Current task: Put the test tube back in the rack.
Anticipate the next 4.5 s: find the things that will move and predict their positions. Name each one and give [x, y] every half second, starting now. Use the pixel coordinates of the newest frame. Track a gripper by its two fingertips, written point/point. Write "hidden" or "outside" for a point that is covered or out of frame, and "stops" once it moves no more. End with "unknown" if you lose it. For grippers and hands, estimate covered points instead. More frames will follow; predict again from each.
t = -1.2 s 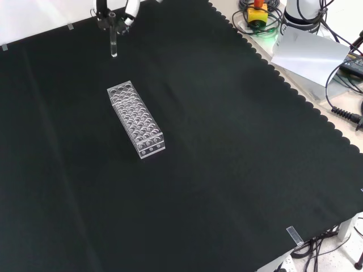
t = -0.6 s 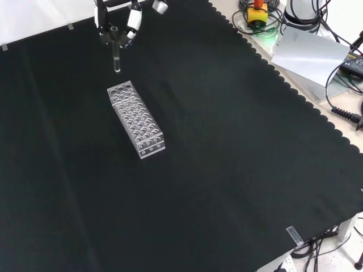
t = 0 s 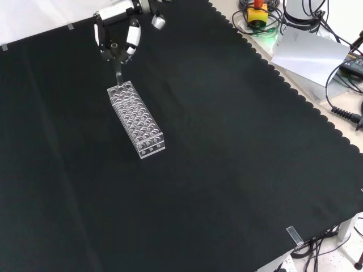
clear test tube: [117, 66] [117, 78] [116, 85] [115, 90] [115, 92] [115, 95] [116, 100] [119, 103] stops
black and white robot gripper: [109, 56]/[123, 60] [108, 69]/[121, 71] [107, 76]/[120, 78] [105, 81]/[119, 82] [105, 84]/[120, 85] [105, 86]/[119, 88] [106, 92]/[120, 94] [110, 98]/[124, 99] [99, 95]/[123, 94] [91, 92]/[122, 89]

